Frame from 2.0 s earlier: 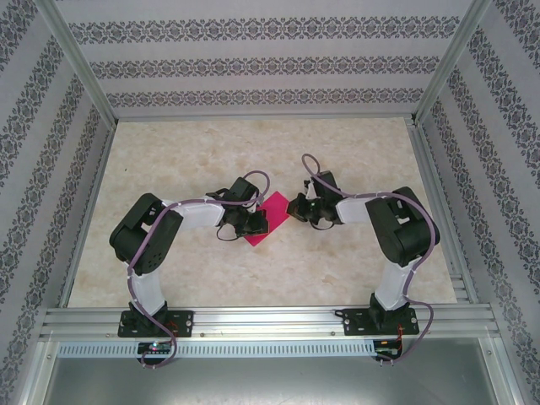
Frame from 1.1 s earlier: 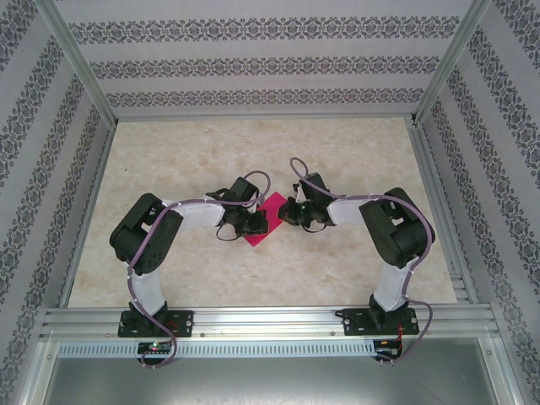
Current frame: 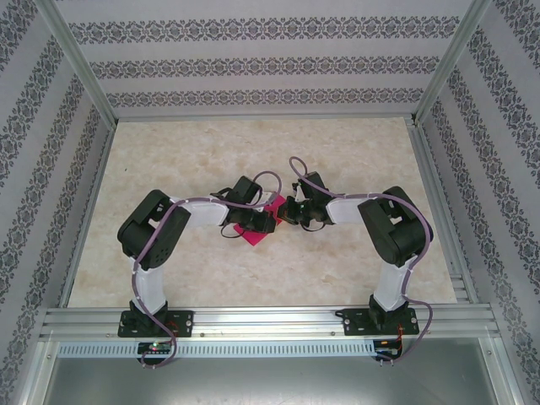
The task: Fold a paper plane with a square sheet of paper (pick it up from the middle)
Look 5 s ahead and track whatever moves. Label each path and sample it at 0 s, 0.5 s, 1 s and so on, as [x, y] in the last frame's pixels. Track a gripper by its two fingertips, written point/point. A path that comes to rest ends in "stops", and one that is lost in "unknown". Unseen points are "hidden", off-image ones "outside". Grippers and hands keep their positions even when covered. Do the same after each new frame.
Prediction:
robot's left gripper: [274, 230]/[274, 230] [266, 239]/[266, 239] [259, 245]/[259, 245] [258, 245]/[258, 245] [255, 244]/[255, 244] stops
robot's right gripper: [277, 217]/[277, 217] [276, 217]/[276, 217] [276, 217]/[277, 217] [277, 216]/[277, 216] [276, 216]/[277, 216] [257, 220]/[257, 220] [256, 235]/[256, 235] [263, 231]/[263, 231] [284, 212]/[284, 212] [266, 223]/[267, 223] [290, 213]/[290, 213]

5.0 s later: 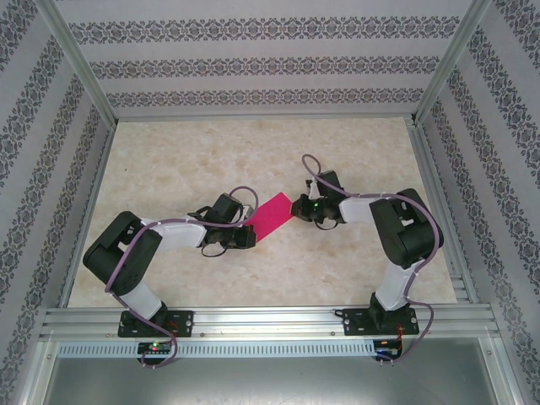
robot's left gripper: [254, 243]/[254, 243] [251, 237]/[256, 237] [206, 208]/[218, 201] [199, 213]/[211, 205] [204, 217]/[216, 209] [216, 225]/[227, 218] [220, 230]/[233, 223] [233, 240]/[245, 234] [215, 237]/[226, 230] [204, 237]/[217, 227] [203, 238]/[216, 227]
robot's right gripper: [291, 212]/[291, 212] [297, 202]/[298, 202] [256, 220]/[259, 220] [244, 231]/[246, 231] [264, 240]/[273, 237] [271, 222]/[282, 224] [270, 210]/[281, 213] [264, 207]/[275, 209] [254, 229]/[273, 225] [246, 244]/[270, 235] [250, 242]/[267, 237]

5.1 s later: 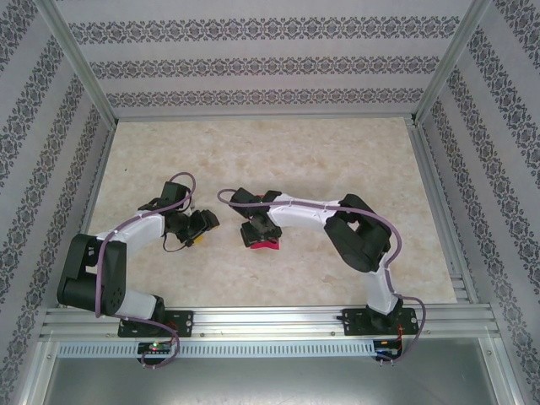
robot's left gripper: [203, 238]/[216, 227] [207, 238]/[220, 227] [223, 231]/[234, 220] [238, 227]/[248, 219] [246, 224]/[254, 216] [253, 219]/[256, 217] [252, 220]/[254, 219] [252, 221]/[256, 218] [255, 235]/[261, 231] [260, 229]/[267, 223] [259, 228]/[269, 221]
robot's right gripper: [252, 242]/[268, 237] [251, 240]/[267, 237] [251, 238]/[267, 237] [254, 238]/[267, 237] [254, 238]/[266, 237] [252, 236]/[265, 235] [259, 219]/[269, 219] [267, 226]/[272, 226] [267, 226]/[272, 226] [267, 225]/[272, 226] [274, 217]/[282, 219]

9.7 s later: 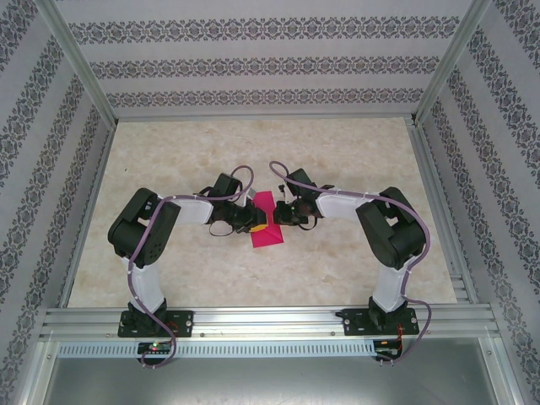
robot's right gripper: [275, 221]/[277, 221] [274, 220]/[276, 220] [274, 220]/[276, 220] [274, 220]/[276, 220] [275, 215]/[281, 216] [271, 233]/[271, 233] [273, 237]/[274, 237] [277, 238]/[278, 238] [282, 236]/[285, 236] [277, 239]/[279, 239] [278, 239]/[279, 240]

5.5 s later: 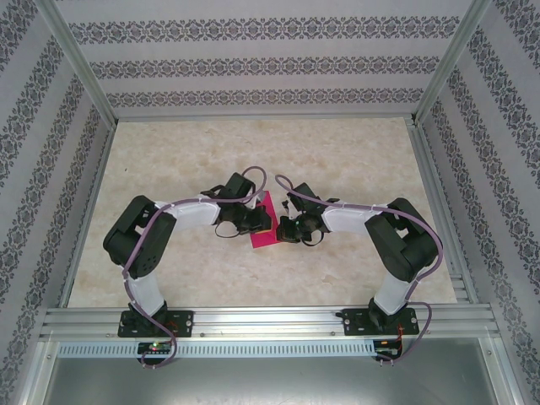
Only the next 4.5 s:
robot's left gripper: [270, 229]/[271, 229] [271, 233]/[272, 233] [270, 232]/[270, 232] [271, 233]/[271, 233] [271, 232]/[272, 232] [266, 229]/[266, 229] [249, 220]/[250, 220] [255, 213]/[256, 213] [256, 227]/[257, 227] [257, 227]/[257, 227]
robot's right gripper: [278, 239]/[278, 239] [278, 239]/[278, 239] [279, 240]/[279, 240] [279, 230]/[281, 231] [279, 236]/[280, 237] [280, 237]/[281, 237] [279, 236]/[280, 236] [280, 236]/[281, 236] [271, 227]/[273, 227] [267, 229]/[268, 229]

